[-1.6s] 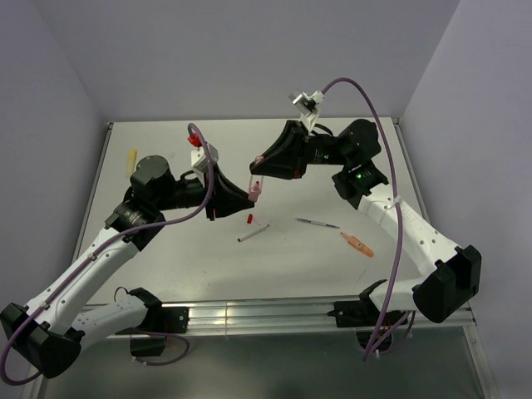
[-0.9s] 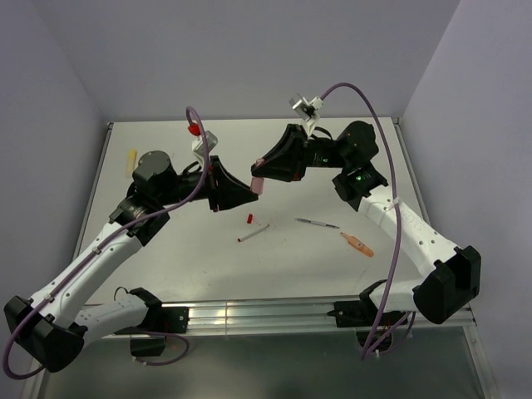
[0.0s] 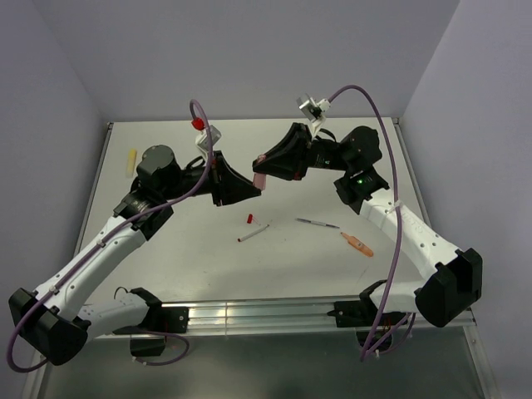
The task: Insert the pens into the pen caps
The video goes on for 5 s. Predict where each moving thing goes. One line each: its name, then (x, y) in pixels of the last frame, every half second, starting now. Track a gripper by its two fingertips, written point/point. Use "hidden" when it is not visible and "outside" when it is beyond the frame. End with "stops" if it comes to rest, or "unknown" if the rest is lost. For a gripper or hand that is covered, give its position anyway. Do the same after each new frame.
pink highlighter: (260, 172) (261, 169) (260, 167) (259, 166) (258, 188) (259, 192) (261, 187) (261, 183) (260, 181) (221, 165) (159, 170)
robot's left gripper: (260, 188)/(261, 190) (260, 182)/(261, 183) (259, 181)/(260, 183) (258, 180)/(259, 182) (250, 152)/(254, 163) (248, 160)/(253, 173) (249, 183)/(253, 193) (256, 181)/(259, 188) (260, 183)/(260, 184) (229, 173)/(229, 173) (152, 169)/(153, 169)
robot's right gripper: (252, 167)/(252, 165) (253, 163)/(253, 160) (253, 163)/(253, 160) (250, 161)/(250, 158) (249, 185)/(249, 183) (250, 186)/(250, 185) (253, 179)/(253, 178) (253, 176)/(252, 174) (251, 174)/(250, 172) (272, 156)/(273, 148) (284, 169)/(295, 159)

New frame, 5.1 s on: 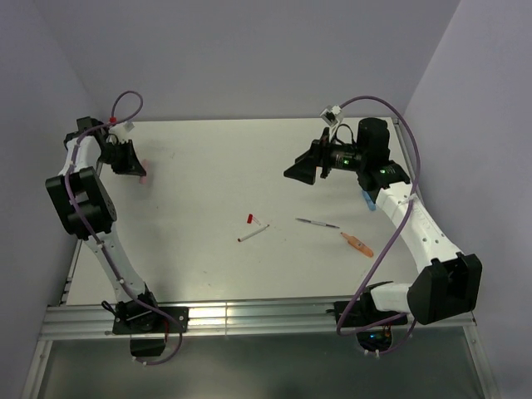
orange highlighter: (357, 244) (357, 244) (357, 244) (357, 244) (357, 244) (357, 244) (357, 244) (358, 245) (361, 246) (326, 233) (293, 222)
robot's left gripper: (146, 173)/(146, 173) (145, 172)/(145, 172) (147, 169)/(148, 169) (143, 168)/(150, 167) (127, 145)/(141, 144) (120, 132)/(142, 141) (157, 148)/(175, 161) (166, 153)/(183, 165) (164, 151)/(183, 164) (175, 135)/(194, 162) (261, 228)/(248, 250)
robot's right gripper: (284, 172)/(295, 161) (284, 174)/(295, 163) (284, 175)/(294, 164) (284, 176)/(293, 165) (292, 175)/(306, 161) (343, 229)/(361, 211) (353, 244)/(367, 229) (354, 250)/(362, 239) (358, 250)/(362, 244) (325, 204)/(330, 200) (290, 226)/(295, 225)

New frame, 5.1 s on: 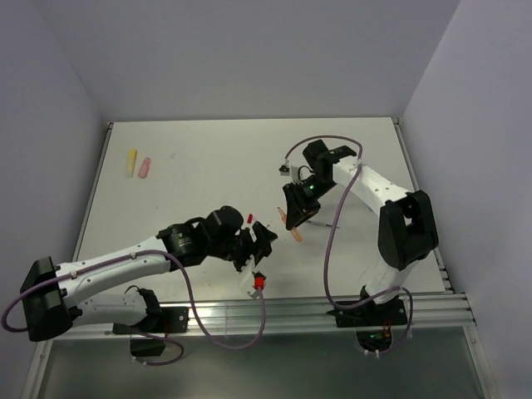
orange highlighter: (290, 225) (283, 232) (283, 233) (283, 230) (292, 215) (267, 183) (263, 169) (256, 166) (249, 156) stops
robot's left gripper: (276, 237)/(263, 254) (291, 241)/(283, 253) (293, 240)/(285, 251) (291, 245)/(291, 246) (302, 224)/(302, 225) (276, 171)/(276, 172) (258, 147)/(258, 147) (254, 145)/(254, 146) (246, 138)/(246, 138) (248, 143)/(248, 143) (248, 144)/(248, 144)
robot's right gripper: (287, 228)/(292, 227) (280, 235)/(285, 234) (279, 236)/(285, 235) (278, 238)/(283, 237) (280, 178)/(293, 173) (304, 153)/(318, 143) (297, 184)/(306, 167) (284, 167)/(294, 141) (273, 182)/(273, 154) (265, 187)/(263, 161) (257, 189)/(255, 167)

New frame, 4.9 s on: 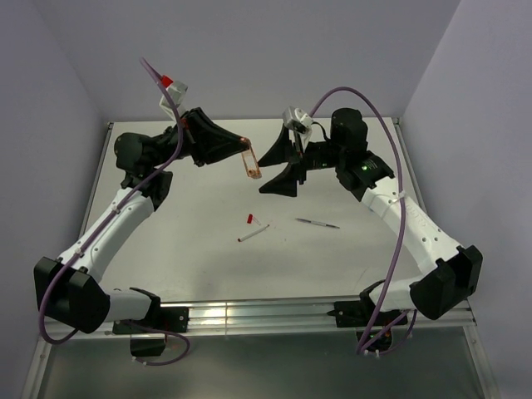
orange highlighter: (251, 159) (252, 161) (249, 161) (250, 166) (250, 170) (250, 169) (251, 169) (252, 168) (253, 164) (247, 164) (215, 156)
robot's left gripper: (248, 143)/(248, 144) (249, 145)/(249, 145) (246, 143)/(246, 143) (247, 150)/(247, 151) (249, 159)/(249, 160) (249, 162)/(249, 163) (250, 160)/(250, 160) (253, 160)/(253, 161) (255, 153)/(256, 153) (250, 152)/(250, 152) (218, 145)/(218, 145)
robot's right gripper: (259, 189)/(256, 165) (254, 186)/(253, 177) (252, 183)/(251, 179) (250, 183)/(249, 180) (250, 185)/(249, 182) (251, 184)/(251, 182) (252, 182)/(250, 180) (253, 184)/(252, 181) (251, 181)/(250, 178) (250, 185)/(249, 177) (258, 203)/(259, 183)

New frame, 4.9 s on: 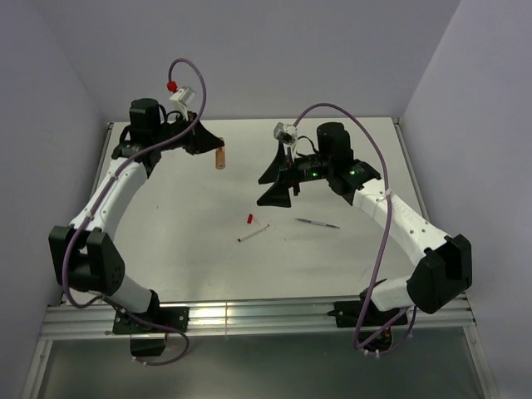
orange highlighter: (220, 154) (177, 170) (168, 171) (163, 170) (159, 168) (158, 168) stops
robot's left gripper: (223, 143)/(223, 143) (181, 162)/(181, 162) (169, 166)/(170, 166) (168, 162)/(168, 162) (164, 161)/(164, 161) (157, 160)/(163, 159) (155, 159)/(163, 158) (149, 162)/(158, 161) (151, 166)/(159, 165) (152, 144)/(164, 146) (166, 132)/(180, 138)
robot's right gripper: (257, 201)/(258, 181) (263, 208)/(266, 189) (263, 209)/(267, 191) (263, 210)/(267, 193) (263, 210)/(267, 193) (263, 211)/(268, 194) (263, 211)/(268, 194) (263, 211)/(268, 194) (264, 211)/(268, 194) (300, 190)/(315, 177) (352, 193)/(372, 188)

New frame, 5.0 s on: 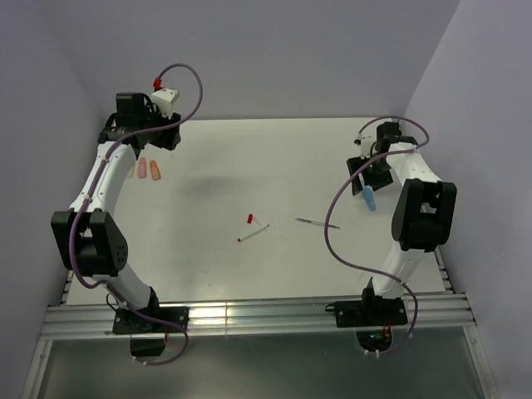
blue highlighter: (368, 196) (368, 196) (368, 196) (365, 195) (362, 194) (347, 188) (305, 203) (274, 218) (269, 220) stops
robot's left gripper: (166, 134)/(180, 139) (167, 142)/(181, 147) (167, 142)/(181, 149) (169, 134)/(183, 144) (170, 131)/(184, 143) (183, 150)/(193, 166) (251, 204)/(246, 217) (280, 221)/(272, 228) (283, 225)/(276, 231) stops
robot's right gripper: (354, 194)/(373, 190) (362, 206)/(380, 202) (362, 199)/(375, 198) (368, 194)/(368, 194) (366, 197)/(366, 197) (350, 185)/(350, 185) (300, 201)/(300, 201) (276, 222)/(276, 222) (275, 222)/(275, 222) (274, 223)/(274, 223) (268, 211)/(281, 205)

